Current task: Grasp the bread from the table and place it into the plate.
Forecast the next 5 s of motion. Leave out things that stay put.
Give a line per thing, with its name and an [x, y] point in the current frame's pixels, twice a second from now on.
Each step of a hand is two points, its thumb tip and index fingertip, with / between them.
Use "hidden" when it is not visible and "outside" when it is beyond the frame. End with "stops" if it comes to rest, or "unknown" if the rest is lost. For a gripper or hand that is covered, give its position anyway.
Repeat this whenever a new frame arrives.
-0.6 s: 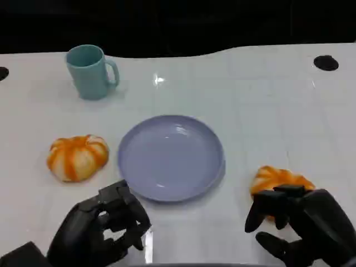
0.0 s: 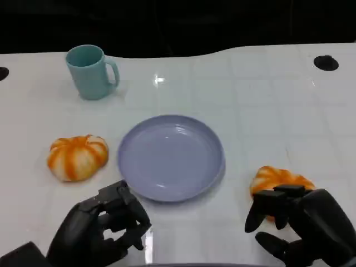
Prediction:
orange striped bread: [283, 194] [283, 194] [283, 194] [283, 194] [283, 194] [283, 194] [275, 188] [281, 190] [271, 160] [235, 138] [200, 131]
left robot hand: [141, 249]/[149, 227] [141, 249]/[148, 227] [141, 249]/[148, 227] [140, 249]/[148, 227] [142, 248]/[150, 226] [144, 248]/[152, 225] [144, 248]/[152, 225] [145, 249]/[154, 227] [146, 252]/[155, 229] [149, 254]/[157, 230] [151, 255]/[160, 231]
right robot hand: [257, 236]/[247, 231] [262, 228]/[245, 214] [272, 222]/[248, 193] [295, 224]/[262, 162] [293, 231]/[260, 164] [287, 226]/[258, 166] [275, 216]/[251, 172] [280, 214]/[263, 183] [271, 186]/[253, 155] [236, 165]/[217, 134] [200, 157]/[180, 126]

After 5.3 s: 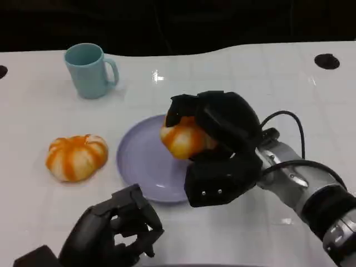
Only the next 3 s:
orange striped bread: [190, 132] [184, 146] [178, 159] [172, 172] stops
left robot hand: [152, 256]/[162, 232] [152, 257]/[161, 233] [151, 257]/[161, 233] [151, 258]/[160, 234] [150, 256]/[160, 232] [150, 254]/[159, 230] [145, 255]/[153, 230]
right robot hand: [190, 157]/[167, 125] [201, 172]/[178, 133] [212, 186]/[189, 141] [224, 200]/[200, 149] [246, 212]/[228, 187] [268, 225]/[255, 225] [270, 228]/[258, 228]

